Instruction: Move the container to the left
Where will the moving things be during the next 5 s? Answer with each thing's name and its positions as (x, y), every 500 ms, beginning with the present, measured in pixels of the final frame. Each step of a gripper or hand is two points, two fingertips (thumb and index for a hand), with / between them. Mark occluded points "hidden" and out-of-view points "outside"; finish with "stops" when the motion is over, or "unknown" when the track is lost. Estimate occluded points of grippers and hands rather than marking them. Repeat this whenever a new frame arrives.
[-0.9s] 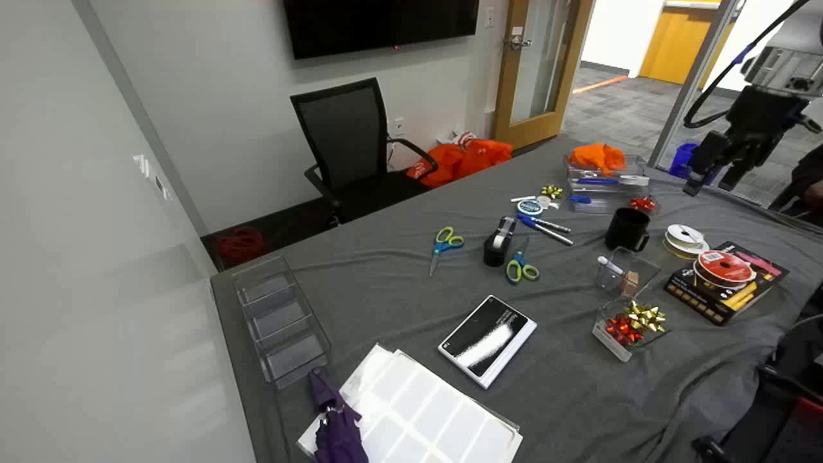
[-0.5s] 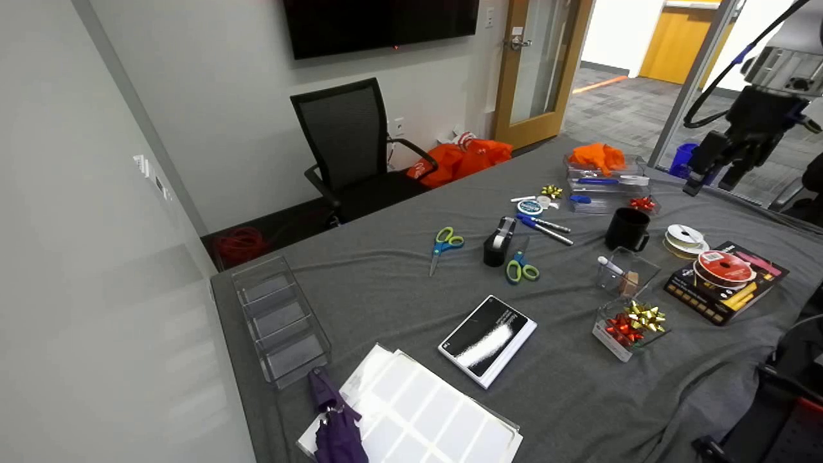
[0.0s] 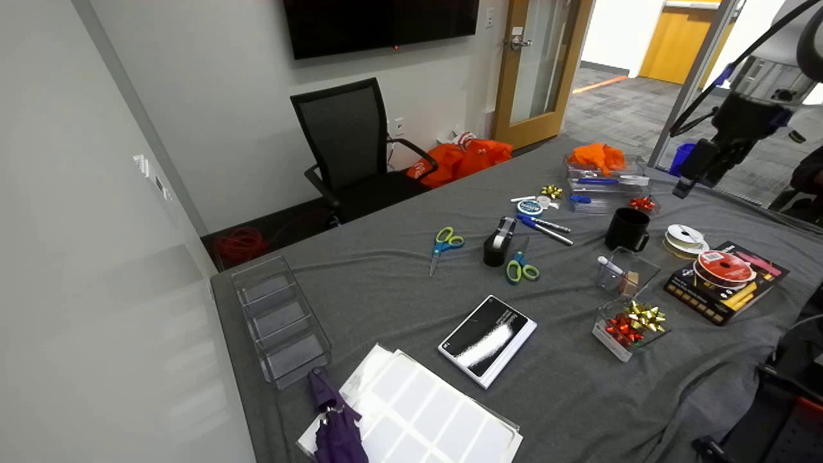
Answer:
clear plastic container with small items: (626, 274) (626, 274) (626, 274) (626, 274) (626, 274) (626, 274) (626, 274) (622, 272) (618, 270) (614, 268) (596, 262)
gripper: (707, 183)/(681, 193) (674, 204)/(666, 222) (658, 204)/(666, 228) (658, 204)/(666, 228) (668, 215)/(669, 238) (662, 226)/(657, 248) (658, 241)/(648, 261) (648, 249)/(641, 260) (642, 254)/(640, 256) (627, 249)/(627, 250) (612, 245)/(612, 246)

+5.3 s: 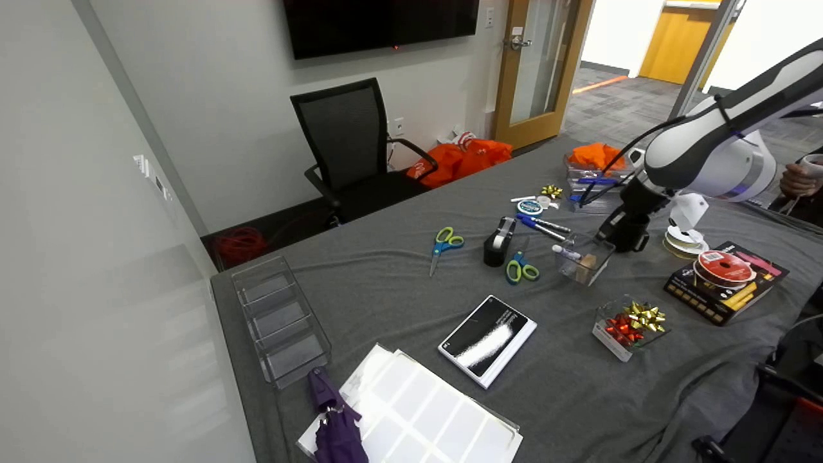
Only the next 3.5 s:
clear plastic container with small items: (584, 258) (563, 261) (544, 266) (535, 282) (538, 291) (544, 300) stops
human hand: (800, 166)/(817, 179) (787, 169)/(801, 181) (773, 173)/(786, 185) (760, 184)/(776, 196) (757, 188)/(774, 199) (761, 185)/(776, 197) (786, 168)/(800, 182) (808, 154)/(820, 168)
gripper: (598, 240)/(597, 241) (574, 238)/(573, 239) (558, 245)/(558, 246) (548, 261)/(548, 262) (550, 264)/(549, 265) (553, 258)/(545, 266) (559, 248)/(542, 265) unknown

